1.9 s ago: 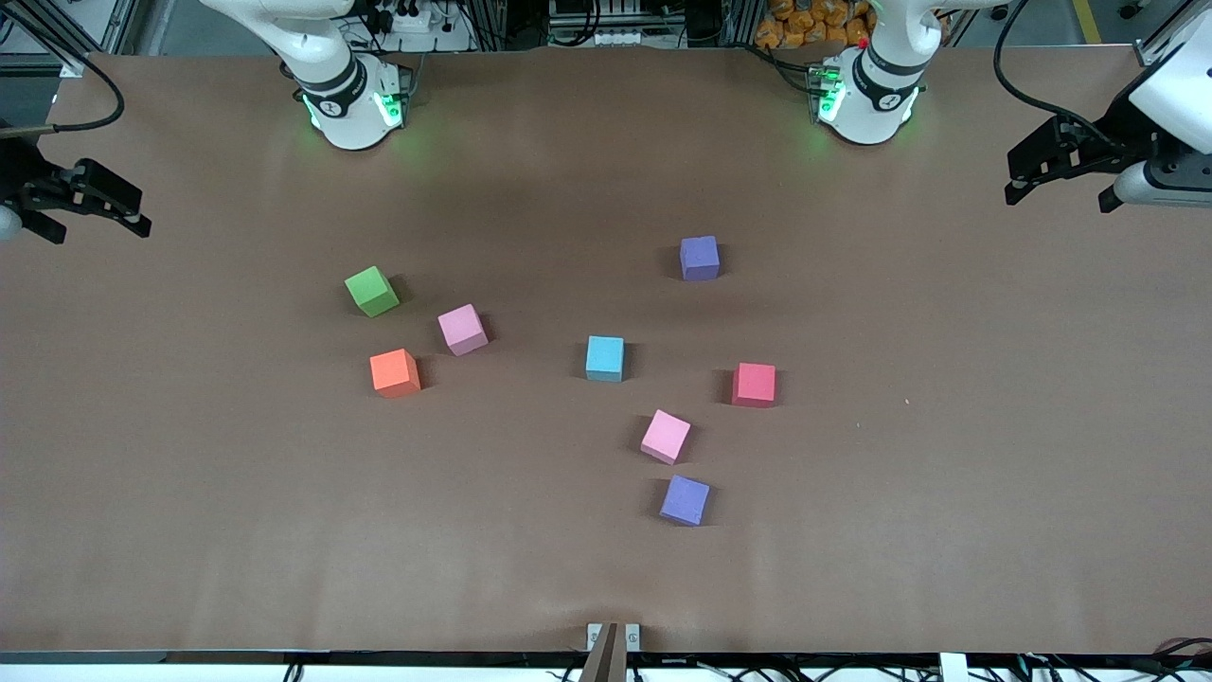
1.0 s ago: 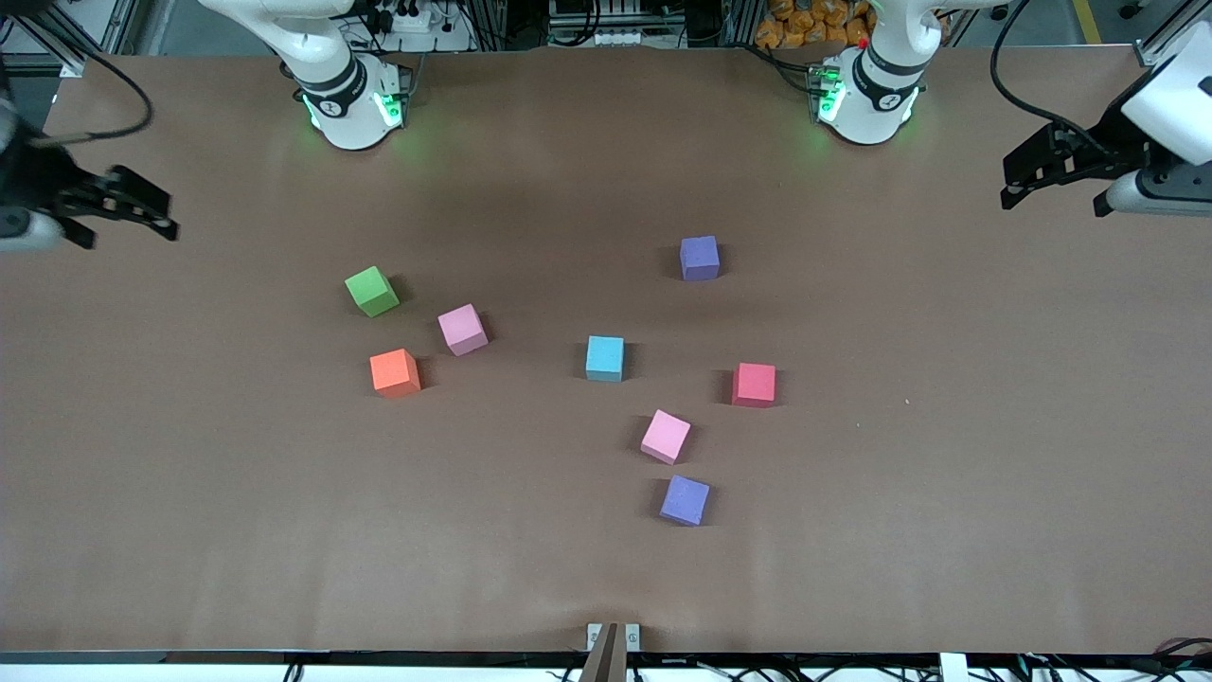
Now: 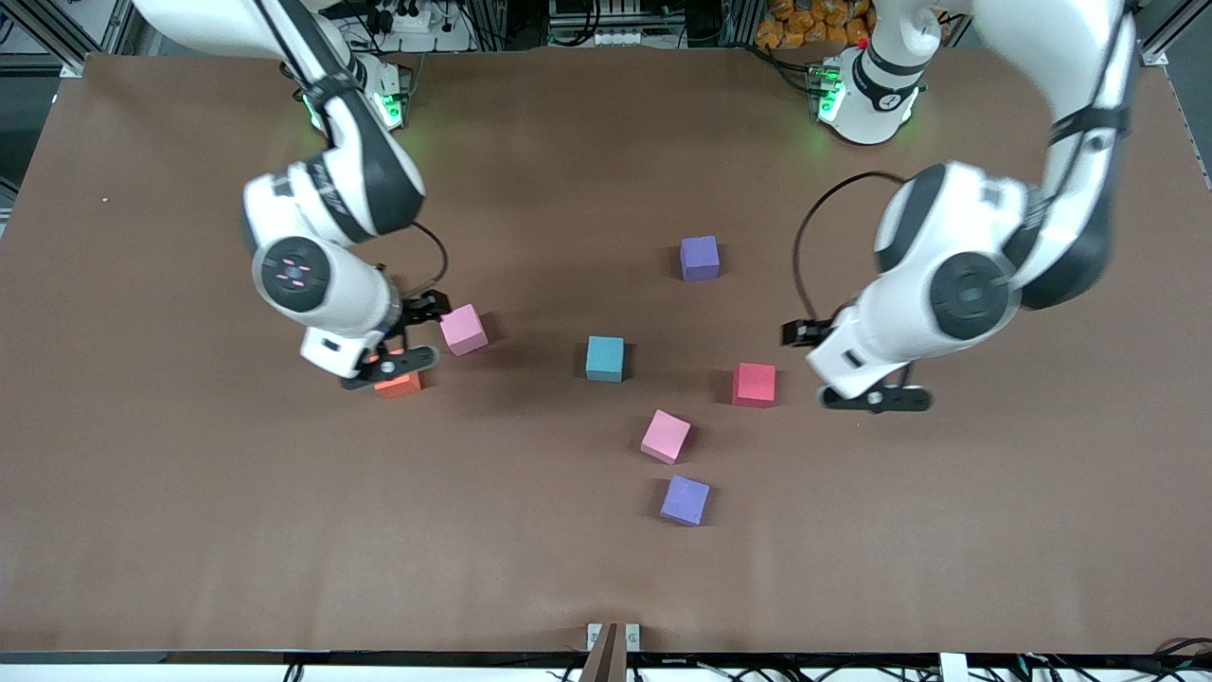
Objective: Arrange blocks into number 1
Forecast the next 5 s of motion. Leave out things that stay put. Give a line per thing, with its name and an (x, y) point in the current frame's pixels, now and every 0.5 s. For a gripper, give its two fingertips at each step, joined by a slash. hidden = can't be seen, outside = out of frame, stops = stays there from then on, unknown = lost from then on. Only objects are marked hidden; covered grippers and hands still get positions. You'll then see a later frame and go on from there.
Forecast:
pink cube: (462, 330) (462, 330) (462, 330) hidden hidden hidden hidden hidden (583, 212) (583, 212) hidden
red cube: (754, 385) (754, 385) hidden hidden hidden hidden hidden hidden hidden (669, 301) (633, 278)
robot's left gripper: (798, 341)/(861, 342) (752, 382)/(809, 383) (731, 387)/(784, 389) (728, 386)/(779, 389) (726, 387)/(777, 390) (734, 389)/(770, 391) (737, 391)/(770, 393) (741, 388)/(775, 388) (713, 348)/(749, 347) (671, 318)/(706, 316) (594, 270)/(626, 267)
robot's right gripper: (381, 334)/(435, 316) (428, 344)/(476, 324) (442, 341)/(487, 320) (450, 341)/(485, 324) (477, 309)/(508, 296) (546, 237)/(578, 233) (566, 221)/(596, 219) (569, 216)/(598, 216) (559, 236)/(608, 239) (489, 327)/(543, 334) (372, 388)/(428, 393)

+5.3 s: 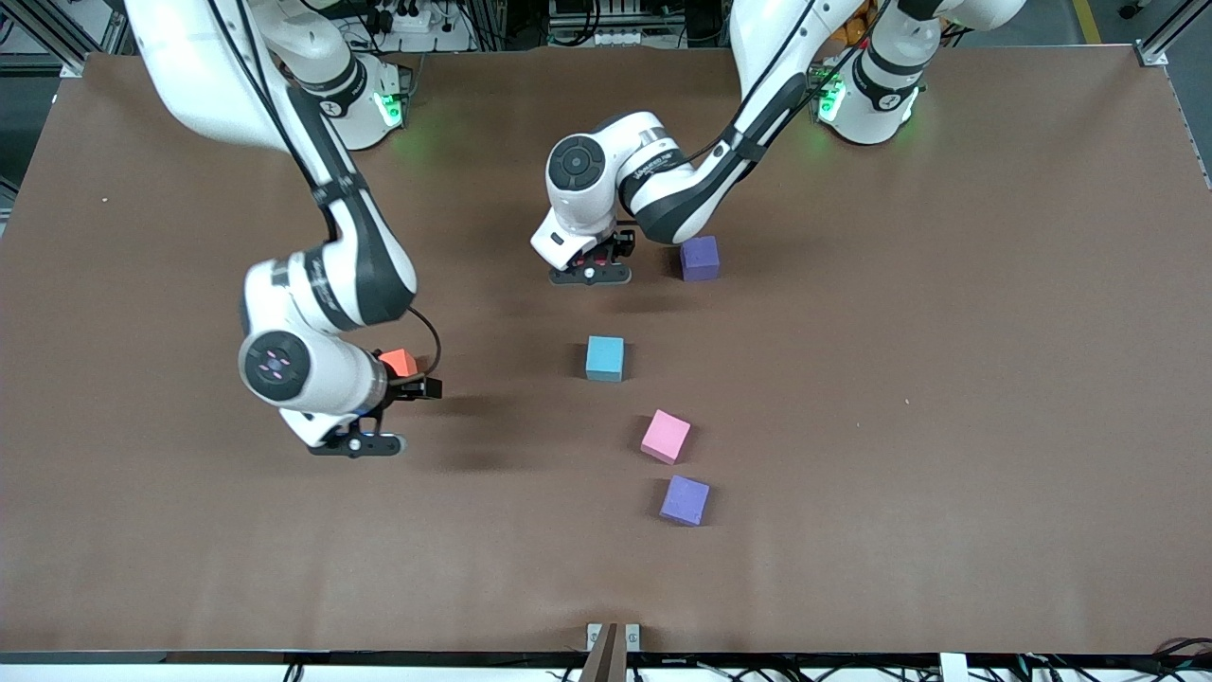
red cube: (597, 254) (588, 245) (582, 240) (581, 236) (581, 235) (581, 235) (581, 235) (581, 235) hidden hidden hidden
robot's left gripper: (577, 259)/(608, 258) (570, 246)/(600, 246) (564, 243)/(594, 244) (561, 239)/(591, 240) (558, 235)/(597, 237) (562, 248)/(611, 247) (636, 285)/(686, 275) (664, 269)/(713, 257) (679, 267)/(725, 253) stops
robot's right gripper: (377, 393)/(430, 392) (389, 398)/(440, 393) (440, 397)/(492, 394) (484, 389)/(534, 391) (485, 390)/(535, 392) (482, 392)/(531, 395) (485, 392)/(535, 394) (509, 382)/(559, 386) (578, 350)/(627, 354) (591, 348)/(640, 350) (587, 354)/(637, 357)

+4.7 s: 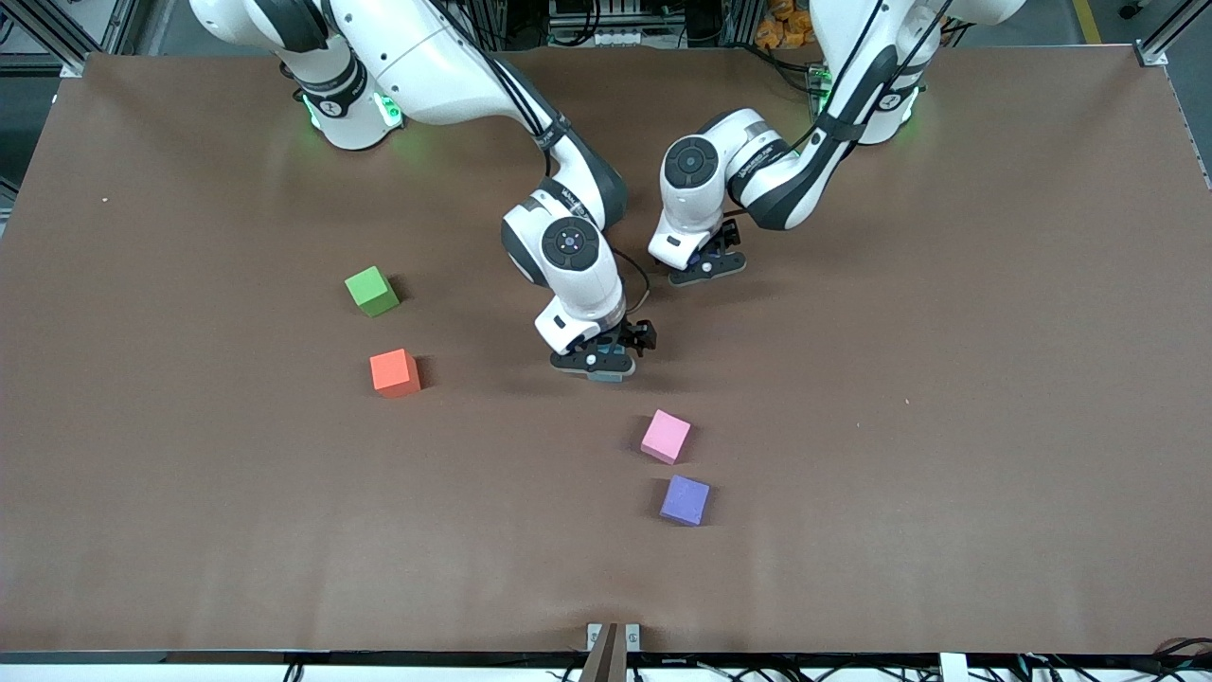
purple cube: hidden hidden hidden hidden (670, 199) (651, 173) (629, 143) (611, 128) (601, 136) (597, 148) (595, 152)
light blue cube: (604, 358) (604, 358) (599, 358) (583, 358) (567, 358) (563, 344) (561, 328) (556, 322) (546, 330) stops
robot's left gripper: (672, 263)/(718, 251) (672, 262)/(717, 250) (681, 262)/(711, 257) (680, 254)/(709, 249) (661, 205)/(690, 202) (629, 143)/(658, 142) (609, 122)/(638, 122) (588, 118)/(616, 117) (582, 132)/(610, 128) (582, 145)/(609, 141) (582, 147)/(610, 146)
robot's right gripper: (590, 349)/(639, 351) (583, 358)/(632, 362) (578, 362)/(627, 364) (580, 371)/(609, 371) (552, 368)/(583, 368) (544, 341)/(575, 340) (547, 328)/(577, 327) (547, 327)/(577, 326) (533, 337)/(564, 337) stops

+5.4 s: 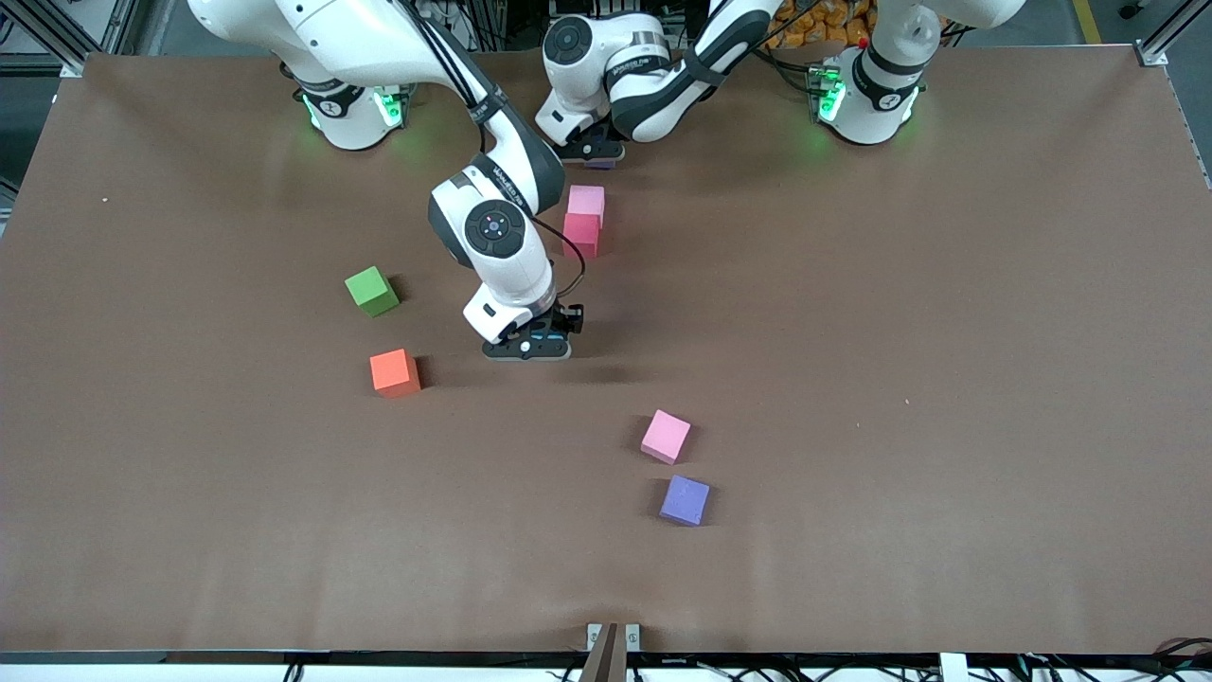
purple cube: (595, 152) (595, 151) (595, 150) (596, 150) (604, 149) (618, 149) (636, 154) hidden hidden hidden hidden
light blue cube: (542, 332) (544, 331) (553, 322) (555, 319) (545, 325) (535, 330) (525, 337) (541, 319) (565, 293) (578, 273) (577, 266)
robot's left gripper: (584, 144)/(612, 143) (585, 145)/(612, 144) (582, 147)/(609, 146) (582, 148)/(609, 147) (591, 147)/(618, 146) (605, 141)/(632, 139) (628, 139)/(657, 137) (660, 189)/(691, 185) (722, 270)/(755, 264) (752, 295)/(785, 287) (751, 294)/(784, 287)
robot's right gripper: (533, 336)/(564, 336) (534, 335)/(565, 334) (541, 324)/(572, 323) (543, 321)/(573, 320) (527, 328)/(558, 327) (526, 328)/(558, 327) (513, 337)/(544, 337) (525, 324)/(556, 323) (549, 301)/(578, 300) (565, 279)/(593, 279) (562, 271)/(590, 271)

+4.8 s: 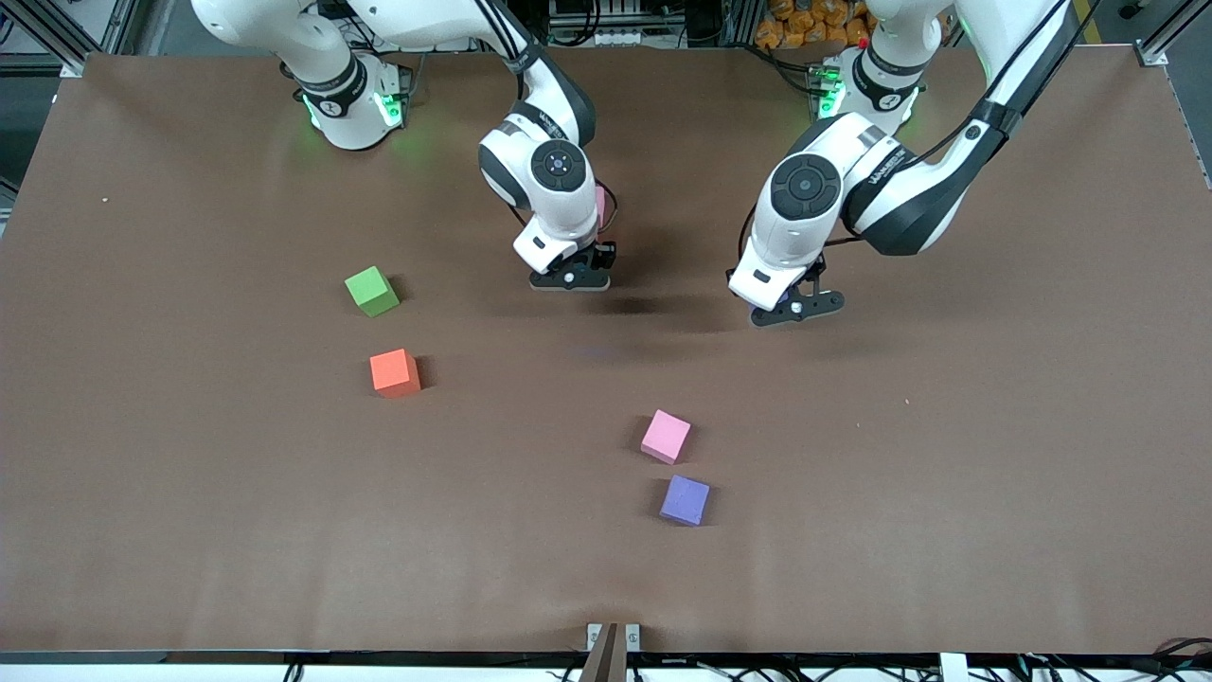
purple cube: hidden hidden hidden hidden hidden hidden (649, 184) (612, 146) (594, 155) (593, 161) (591, 167)
robot's left gripper: (751, 294)/(784, 287) (750, 294)/(783, 286) (749, 294)/(783, 286) (749, 293)/(782, 286) (742, 288)/(776, 281) (694, 250)/(726, 245) (628, 176)/(659, 173) (601, 137)/(629, 138) (580, 146)/(607, 146) (578, 155)/(605, 154) (578, 165)/(605, 163)
robot's right gripper: (563, 271)/(592, 271) (561, 270)/(590, 270) (565, 269)/(593, 269) (556, 270)/(598, 270) (521, 292)/(574, 294) (399, 354)/(458, 356) (356, 389)/(409, 380) (365, 398)/(415, 386) (366, 392)/(414, 379) (371, 391)/(415, 378) (380, 393)/(410, 384)

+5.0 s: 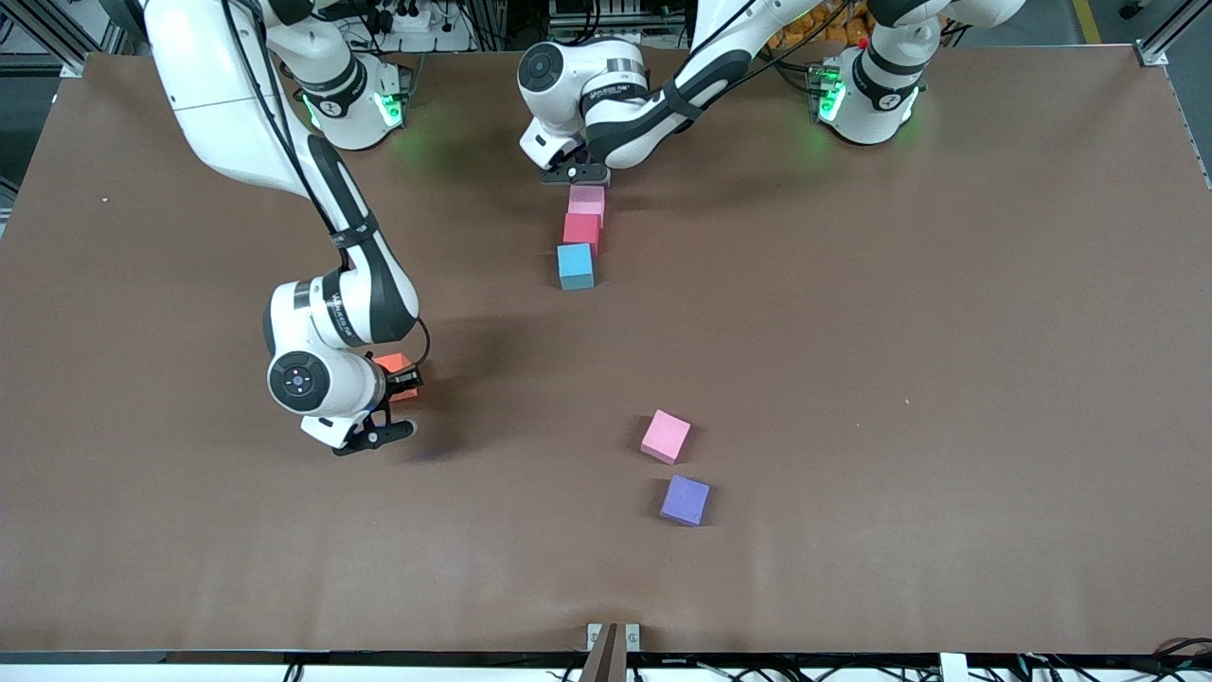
orange cube: (392, 377) (402, 378) (454, 370) (492, 354) (493, 354) (494, 354) (529, 341) (559, 326) (569, 317) (573, 310) (574, 309)
robot's left gripper: (578, 165)/(605, 163) (577, 171)/(605, 171) (577, 179)/(606, 177) (567, 177)/(611, 175) (575, 157)/(620, 155) (618, 192)/(667, 190) (687, 269)/(739, 264) (765, 348)/(822, 336) (845, 375)/(906, 372) (898, 372)/(962, 377) (920, 362)/(985, 368)
robot's right gripper: (380, 393)/(410, 384) (387, 395)/(416, 388) (439, 385)/(469, 382) (477, 366)/(508, 366) (476, 367)/(507, 367) (478, 366)/(509, 366) (512, 350)/(542, 352) (550, 330)/(580, 331) (553, 320)/(582, 321) (560, 314)/(588, 314) (560, 312)/(588, 312)

